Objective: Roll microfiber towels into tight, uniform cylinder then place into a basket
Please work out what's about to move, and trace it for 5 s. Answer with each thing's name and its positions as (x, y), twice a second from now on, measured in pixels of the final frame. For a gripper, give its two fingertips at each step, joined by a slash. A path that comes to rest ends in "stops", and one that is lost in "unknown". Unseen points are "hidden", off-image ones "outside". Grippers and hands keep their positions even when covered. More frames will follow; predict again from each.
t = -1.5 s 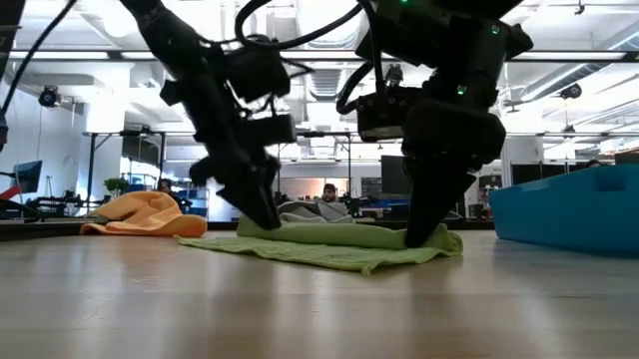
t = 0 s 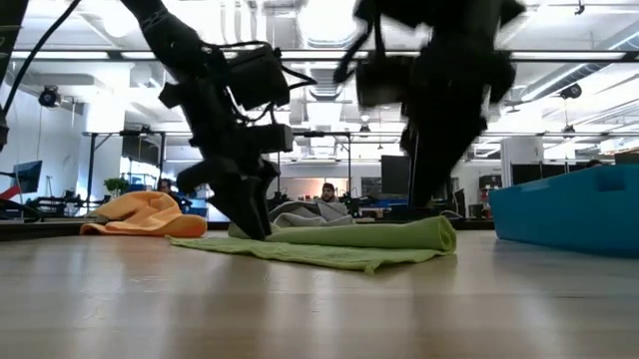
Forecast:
green microfiber towel: (332, 242) (329, 241) (329, 241) (315, 241) (300, 240) (298, 240) (298, 241) (298, 242) (298, 243) (312, 235) (322, 227)
robot's left gripper: (264, 233)/(259, 236) (266, 202)/(261, 203) (253, 199)/(246, 204) (253, 226)/(244, 232) (229, 201)/(220, 203) (248, 200)/(242, 200) (234, 238)/(222, 233) (237, 213)/(227, 209) (226, 234)/(214, 231) (228, 225)/(228, 225) (238, 214)/(237, 214)
robot's right gripper: (420, 211)/(415, 216) (425, 195)/(421, 197) (428, 194)/(425, 196) (384, 184)/(383, 191) (455, 253)/(443, 247) (432, 210)/(444, 219) (400, 227)/(416, 238) (404, 242)/(411, 247) (412, 246)/(412, 246) (414, 242)/(414, 242) (414, 215)/(414, 215)

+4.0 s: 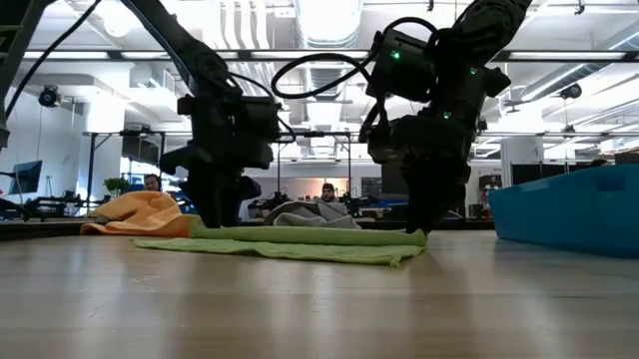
green microfiber towel: (298, 243) (312, 235) (322, 227) (318, 223) (322, 225) (326, 228) (319, 231) (312, 232) stops
robot's left gripper: (226, 234)/(214, 231) (228, 225)/(228, 225) (238, 214)/(237, 214) (227, 210)/(227, 210) (243, 213)/(243, 213) (248, 213)/(248, 213) (231, 220)/(226, 225) (216, 220)/(208, 225) (223, 203)/(216, 207) (244, 210)/(240, 209) (239, 233)/(232, 231)
robot's right gripper: (412, 246)/(412, 246) (414, 242)/(414, 242) (414, 215)/(414, 215) (414, 217)/(414, 217) (415, 214)/(415, 214) (420, 225)/(420, 225) (419, 230)/(416, 226) (395, 232)/(391, 229) (386, 195)/(387, 196) (384, 198)/(400, 209) (397, 231)/(410, 239)

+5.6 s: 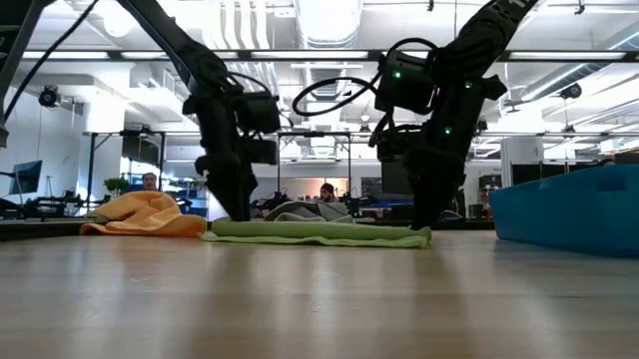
green microfiber towel: (316, 234) (315, 233) (316, 232) (316, 229) (316, 226) (318, 224) (321, 220) (321, 220) (317, 225) (307, 227) (298, 228)
robot's left gripper: (245, 224)/(239, 223) (242, 226)/(236, 222) (231, 229)/(225, 222) (233, 220)/(232, 220) (228, 217)/(228, 217) (230, 220)/(230, 220) (231, 212)/(231, 212) (234, 217)/(234, 217) (247, 218)/(247, 218) (247, 214)/(245, 218) (241, 211)/(236, 219)
robot's right gripper: (416, 241)/(416, 241) (415, 239)/(415, 239) (414, 239)/(414, 239) (412, 233)/(412, 233) (409, 226)/(409, 226) (412, 224)/(412, 223) (401, 210)/(401, 210) (393, 207)/(393, 206) (389, 212)/(389, 212) (360, 215)/(361, 214) (300, 204)/(314, 207)

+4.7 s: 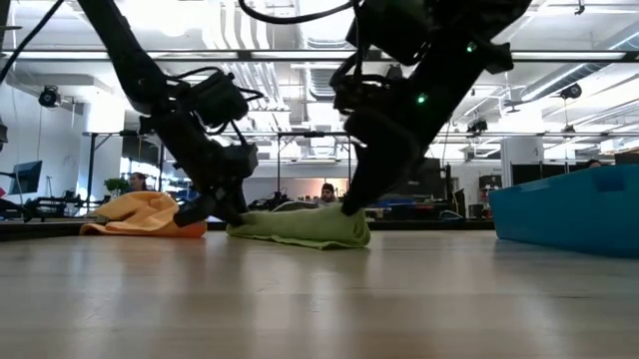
green microfiber towel: (303, 227) (296, 228) (286, 230) (276, 232) (273, 232) (252, 233) (228, 233) (212, 231) (228, 234) (226, 235) (236, 235)
robot's left gripper: (244, 215)/(240, 222) (235, 198)/(228, 207) (212, 188)/(206, 184) (213, 175)/(208, 169) (212, 151)/(211, 141) (183, 235)/(173, 236) (185, 256)/(175, 260) (205, 250)/(196, 255) (191, 243)/(183, 246) (208, 253)/(200, 255) (179, 252)/(168, 254)
robot's right gripper: (345, 214)/(350, 212) (292, 189)/(307, 192) (334, 213)/(355, 217) (284, 221)/(309, 235) (289, 208)/(314, 217) (274, 232)/(297, 238) (296, 210)/(311, 212) (216, 208)/(231, 207) (261, 231)/(268, 226) (210, 215)/(226, 215) (275, 192)/(289, 196)

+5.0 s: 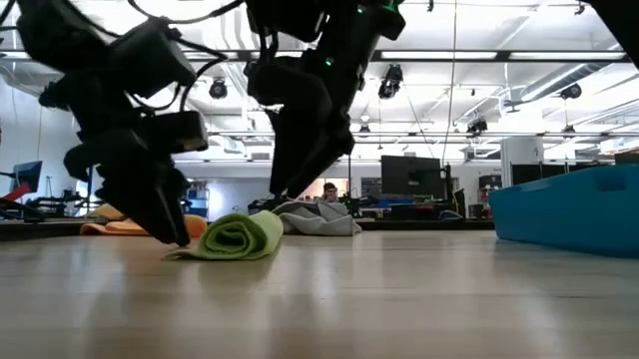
green microfiber towel: (236, 235) (233, 235) (230, 235) (230, 236) (230, 236) (230, 236) (222, 236) (229, 238) stops
robot's left gripper: (179, 252)/(168, 254) (187, 285)/(176, 289) (180, 247)/(165, 244) (164, 271)/(147, 278) (188, 275)/(176, 282) (164, 264)/(145, 268) (192, 287)/(178, 294) (132, 228)/(108, 223) (125, 157)/(96, 145) (175, 162)/(154, 161) (245, 194)/(223, 198)
robot's right gripper: (275, 192)/(289, 196) (231, 224)/(243, 224) (210, 190)/(225, 196) (256, 217)/(268, 213) (181, 201)/(206, 203) (253, 210)/(265, 207) (197, 226)/(216, 223) (219, 162)/(260, 179) (224, 188)/(289, 213) (198, 158)/(282, 183) (139, 195)/(255, 233)

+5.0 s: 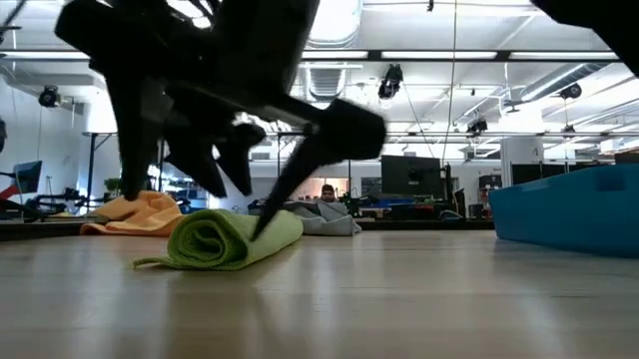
blue plastic basket: (577, 210) (577, 210) (577, 210) (561, 212) (517, 212) (505, 211) stops
robot's left gripper: (245, 194)/(223, 198) (242, 165)/(223, 163) (190, 157)/(174, 146) (183, 140)/(168, 125) (190, 136)/(173, 119) (206, 205)/(213, 198) (238, 211)/(261, 201) (263, 219)/(288, 208) (267, 237)/(293, 226) (276, 223)/(301, 212) (282, 216)/(316, 197)
robot's right gripper: (139, 195)/(255, 233) (336, 104)/(415, 108) (482, 144)/(548, 136) (447, 203)/(510, 203) (360, 153)/(427, 170) (200, 119)/(292, 150) (161, 181)/(259, 216) (170, 215)/(261, 240) (159, 219)/(254, 247) stops

